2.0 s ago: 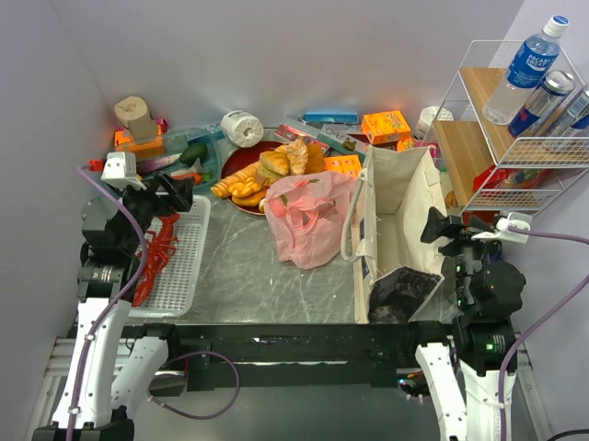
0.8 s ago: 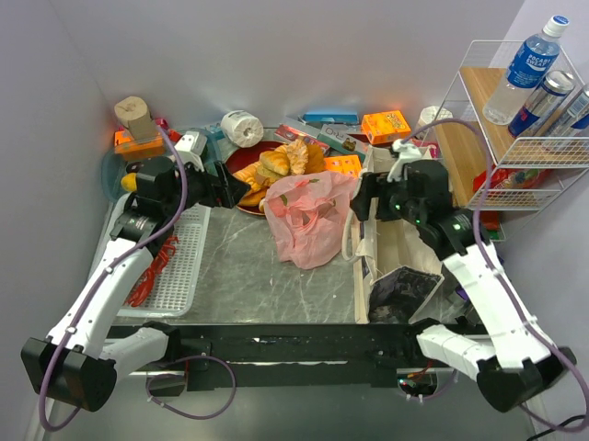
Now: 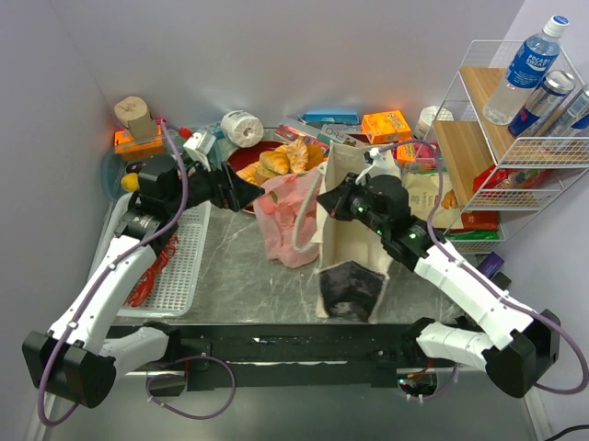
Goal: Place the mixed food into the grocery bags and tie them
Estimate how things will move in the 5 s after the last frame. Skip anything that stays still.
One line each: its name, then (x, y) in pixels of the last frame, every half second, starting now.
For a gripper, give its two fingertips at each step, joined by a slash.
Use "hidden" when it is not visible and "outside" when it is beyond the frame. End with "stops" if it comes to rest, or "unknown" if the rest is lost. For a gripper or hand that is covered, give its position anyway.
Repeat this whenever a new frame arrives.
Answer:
beige canvas tote bag: (354, 230) (332, 230) (333, 230) (333, 229) (333, 228) (331, 222) (329, 221) (331, 222) stops
robot's left gripper: (244, 181)/(264, 190) (279, 204)/(292, 214) (296, 227)/(306, 235) (301, 231)/(301, 231) (300, 228)/(300, 228) (272, 204)/(272, 204) (279, 207)/(279, 207) (282, 214)/(282, 214) (283, 216)/(283, 216) stops
robot's right gripper: (319, 197)/(319, 197) (297, 198)/(297, 198) (299, 193)/(307, 194) (350, 185)/(384, 186) (357, 205)/(382, 208) (398, 213)/(398, 213) (398, 184)/(432, 187) (484, 75)/(539, 82) (521, 45)/(577, 53) (529, 43)/(579, 51) (524, 48)/(567, 54)

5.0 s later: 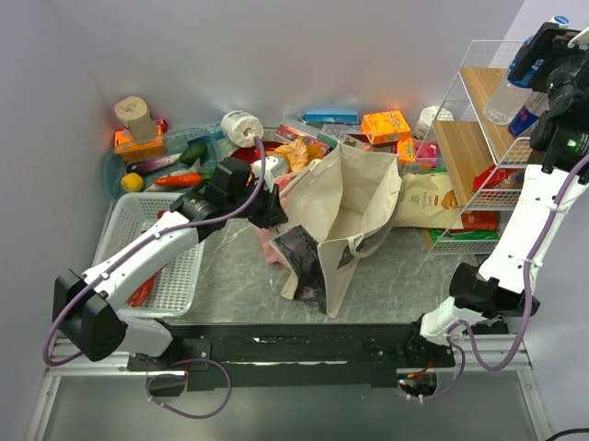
clear bottle with blue label: (523, 74) (522, 73) (517, 68) (511, 54) (386, 138) (345, 201) (344, 209) stops
robot's right gripper: (524, 48)/(567, 54) (525, 48)/(557, 52) (523, 43)/(553, 47) (518, 26)/(551, 28) (371, 124)/(394, 117) (339, 203)/(358, 198) (334, 203)/(361, 200) (356, 169)/(387, 164) (509, 96)/(557, 111) (507, 88)/(552, 103) (511, 102)/(553, 121)

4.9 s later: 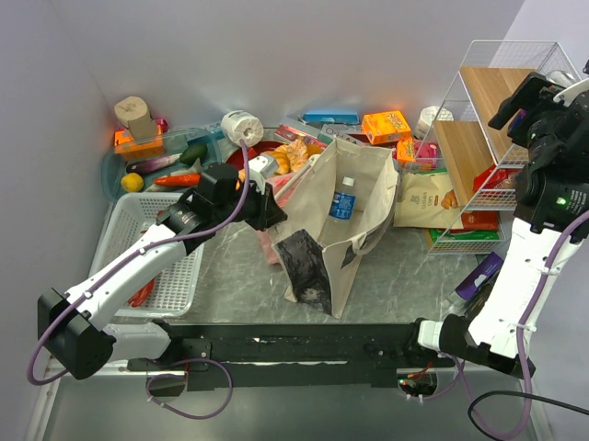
clear bottle with blue label: (341, 210) (341, 210) (341, 210) (341, 210) (341, 211) (337, 223) (335, 227) stops
blue and silver can: (540, 105) (540, 105) (540, 105) (540, 105) (540, 102) (499, 91) (428, 124) (352, 199) (337, 228) (348, 240) (350, 242)
robot's right gripper: (507, 102)/(548, 119) (518, 100)/(559, 119) (520, 101)/(560, 121) (526, 96)/(564, 116) (534, 95)/(557, 107) (495, 86)/(522, 92) (425, 110)/(451, 109) (330, 191)/(349, 188) (321, 223)/(348, 219) (334, 200)/(364, 193) (480, 110)/(528, 123)

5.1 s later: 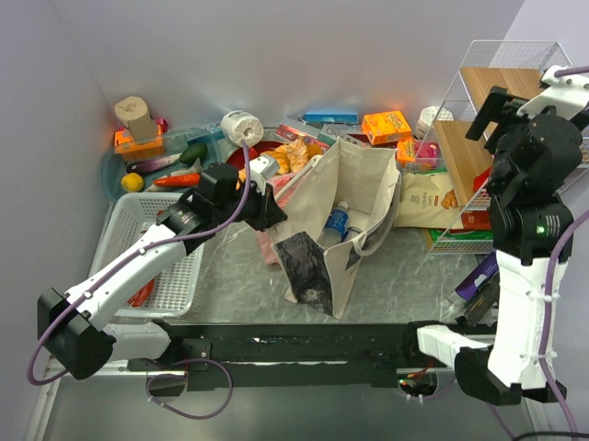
silver and light blue can: hidden hidden hidden hidden (571, 116) (516, 130) (421, 166) (334, 202) hidden hidden (352, 248)
robot's right gripper: (490, 108)/(539, 122) (536, 109)/(584, 128) (563, 96)/outside (565, 95)/outside (569, 97)/outside (534, 89)/(562, 101) (391, 140)/(412, 141) (315, 209)/(333, 206) (311, 240)/(340, 234) (359, 213)/(394, 211) (357, 216)/(387, 220)

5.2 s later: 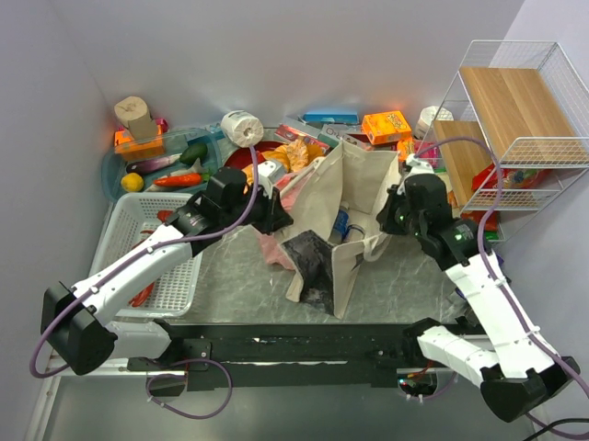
beige canvas tote bag: (335, 225) (375, 219) (405, 231) (407, 234) stops
pink plastic bag: (289, 220) (295, 221) (299, 223) (301, 225) (300, 225) (301, 224) (304, 220) (303, 221) (302, 221) (296, 221) (283, 226)
clear bottle with blue label: (338, 228) (361, 233) (396, 252) hidden hidden hidden hidden hidden hidden hidden hidden
blue and silver can: (352, 243) (365, 233) hidden (399, 248) (399, 249) (399, 249) hidden hidden hidden hidden hidden
silver and light blue can: (352, 248) (366, 239) hidden (411, 274) (411, 274) hidden hidden hidden hidden hidden hidden
robot's left gripper: (292, 220)/(292, 220) (358, 233)/(358, 233) (384, 235)/(401, 250) (283, 187)/(312, 203) (261, 224)/(279, 228) (270, 230)/(283, 231) (282, 229)/(282, 229) (281, 218)/(287, 219) (275, 225)/(290, 228) (288, 227)/(288, 227) (280, 212)/(280, 212)
robot's right gripper: (379, 216)/(379, 216) (422, 192)/(422, 192) (437, 183)/(462, 185) (390, 151)/(426, 147) (300, 213)/(323, 203) (299, 227)/(320, 218) (299, 230)/(320, 221) (298, 230)/(322, 222) (301, 232)/(323, 224) (301, 236)/(325, 227) (305, 229)/(332, 218)

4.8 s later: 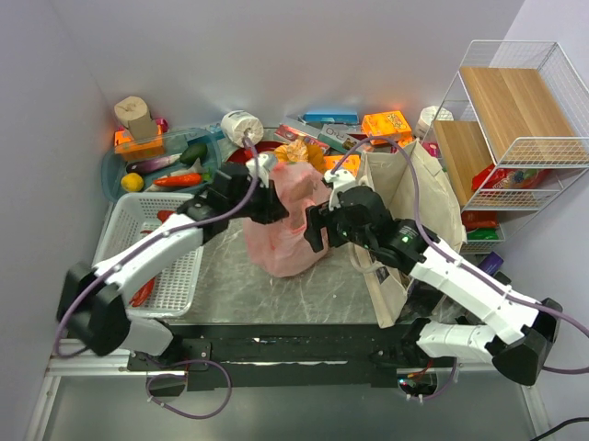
pink plastic bag: (287, 220) (275, 239) (275, 244) (278, 241) (291, 235) (293, 233) (297, 227) (302, 220) (293, 224) (296, 221) (301, 230)
robot's left gripper: (287, 213)/(287, 213) (272, 229)/(272, 229) (275, 241)/(275, 241) (261, 231)/(270, 238) (287, 222)/(302, 248) (295, 243)/(315, 267) (293, 239)/(309, 252) (286, 265)/(286, 265) (242, 251)/(242, 251) (237, 229)/(237, 229) (240, 204)/(268, 221)
robot's right gripper: (306, 234)/(332, 222) (300, 226)/(328, 217) (294, 226)/(322, 220) (326, 226)/(326, 226) (334, 217)/(334, 217) (333, 218)/(333, 218) (337, 217)/(337, 217) (359, 192)/(359, 192) (357, 194)/(357, 194) (345, 217)/(345, 217) (349, 221)/(349, 221)

